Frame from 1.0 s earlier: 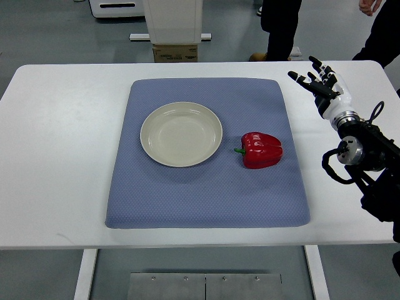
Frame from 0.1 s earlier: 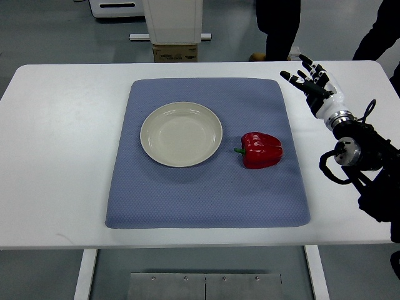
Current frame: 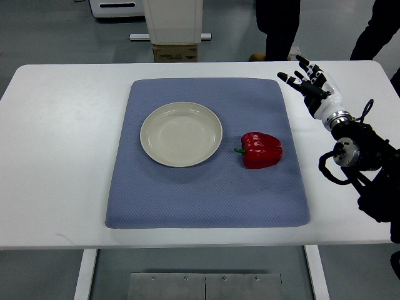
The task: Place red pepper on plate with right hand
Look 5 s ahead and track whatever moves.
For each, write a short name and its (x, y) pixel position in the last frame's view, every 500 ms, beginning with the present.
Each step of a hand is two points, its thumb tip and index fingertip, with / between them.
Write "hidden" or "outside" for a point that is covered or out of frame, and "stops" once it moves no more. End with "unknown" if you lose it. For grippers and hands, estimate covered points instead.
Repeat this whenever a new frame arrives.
red bell pepper: (261, 150) (261, 150) (261, 150) (261, 150) (261, 150) (261, 150) (261, 150) (261, 150) (261, 150) (259, 145) (253, 132)
five-fingered robot hand: (278, 74)/(296, 56) (276, 71)/(294, 52) (277, 69)/(294, 49) (269, 95)/(275, 67) (261, 121)/(255, 86) (253, 148)/(236, 104) (259, 157)/(241, 116) (266, 166)/(246, 127) (263, 166)/(244, 130) (258, 160)/(241, 126) (252, 147)/(236, 113)

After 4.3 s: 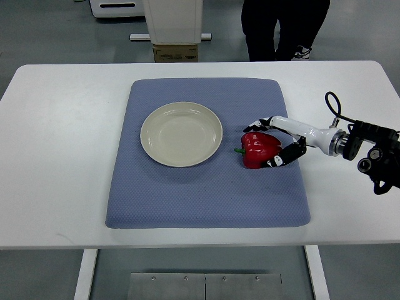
red bell pepper: (261, 150) (255, 138) (249, 125) (237, 115) (196, 118) (176, 119) (181, 121) (184, 126) (187, 129) (190, 130) (190, 130)
five-fingered robot hand: (261, 165)/(243, 131) (255, 153)/(238, 119) (249, 140)/(233, 106) (237, 130)/(222, 96) (196, 133)/(181, 100) (174, 133)/(161, 100) (178, 135)/(168, 103) (180, 140)/(171, 108) (179, 142)/(169, 106) (191, 128)/(181, 89) (241, 84)/(245, 46)

